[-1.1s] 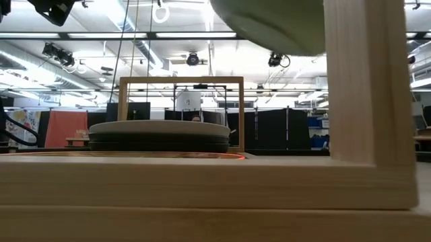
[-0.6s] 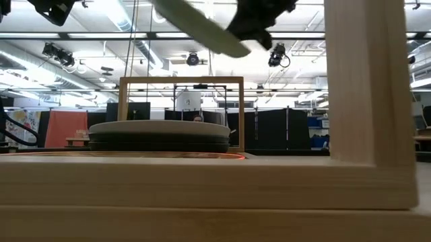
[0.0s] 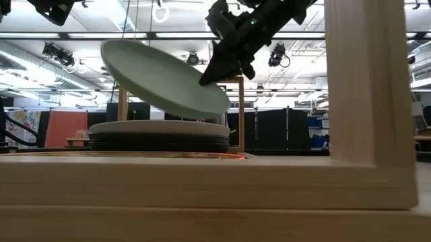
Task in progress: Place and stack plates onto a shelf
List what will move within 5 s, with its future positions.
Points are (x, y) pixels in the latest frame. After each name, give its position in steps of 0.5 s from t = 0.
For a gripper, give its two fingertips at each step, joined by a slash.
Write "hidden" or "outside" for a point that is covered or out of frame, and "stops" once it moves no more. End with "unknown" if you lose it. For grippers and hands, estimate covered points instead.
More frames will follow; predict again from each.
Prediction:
pale green plate: (166, 79) (165, 93) (162, 111) (160, 120) stops
robot's left gripper: outside outside outside outside outside outside (136, 2)/outside (84, 8)/outside (93, 18)/(84, 9) (109, 37)/(100, 30) (109, 43)/(101, 36)
robot's right gripper: (202, 83)/(203, 83) (201, 86)/(202, 87) (200, 85)/(202, 87) (199, 84)/(203, 88) (195, 79)/(199, 82) (193, 51)/(197, 57) outside/(225, 7) outside outside outside outside/(334, 5)

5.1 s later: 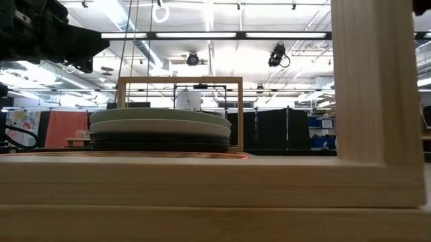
robot's left gripper: (109, 43)/(101, 36) (109, 44)/(101, 37) (109, 46)/(101, 39) (109, 46)/(101, 39) (108, 60)/(100, 54) (110, 60)/(102, 54) (111, 56)/(102, 50) (111, 52)/(103, 45) stops
robot's right gripper: (341, 1)/(337, 10) (347, 21)/(343, 30) (334, 46)/(331, 53) (331, 57)/(329, 63) (331, 58)/(328, 64) (331, 62)/(329, 68) stops

